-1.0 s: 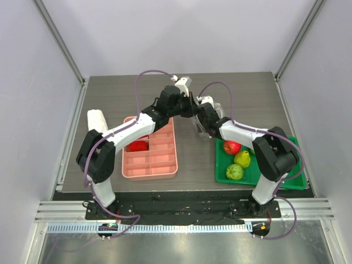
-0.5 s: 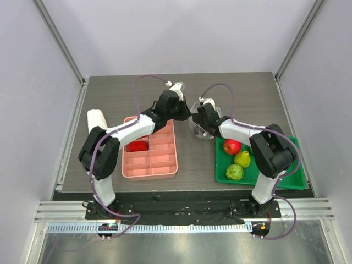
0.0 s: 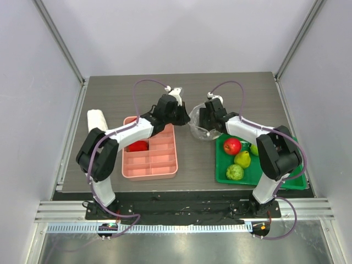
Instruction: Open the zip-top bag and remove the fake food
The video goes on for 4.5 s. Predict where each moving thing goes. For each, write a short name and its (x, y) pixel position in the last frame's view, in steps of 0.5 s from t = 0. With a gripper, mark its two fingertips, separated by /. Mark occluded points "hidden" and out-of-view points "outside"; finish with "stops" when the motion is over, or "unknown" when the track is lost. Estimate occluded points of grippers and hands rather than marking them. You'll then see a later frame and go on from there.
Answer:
clear zip-top bag: (205, 122) (210, 114) (210, 114) (211, 113) (210, 115) (209, 117) (208, 117) (202, 109) (196, 86) (203, 87)
robot's left gripper: (188, 118)/(190, 119) (189, 124)/(189, 124) (203, 136)/(203, 136) (202, 132)/(202, 132) (197, 127)/(205, 129) (191, 105)/(200, 106) (191, 107)/(196, 107) (192, 94)/(192, 94) (188, 72)/(192, 73) (175, 79)/(192, 81)
robot's right gripper: (200, 127)/(213, 127) (205, 122)/(213, 124) (202, 124)/(210, 126) (200, 123)/(210, 125) (202, 122)/(212, 123) (202, 122)/(212, 122) (202, 110)/(212, 110) (242, 107)/(253, 112) (263, 147)/(273, 155) (258, 147)/(272, 164)

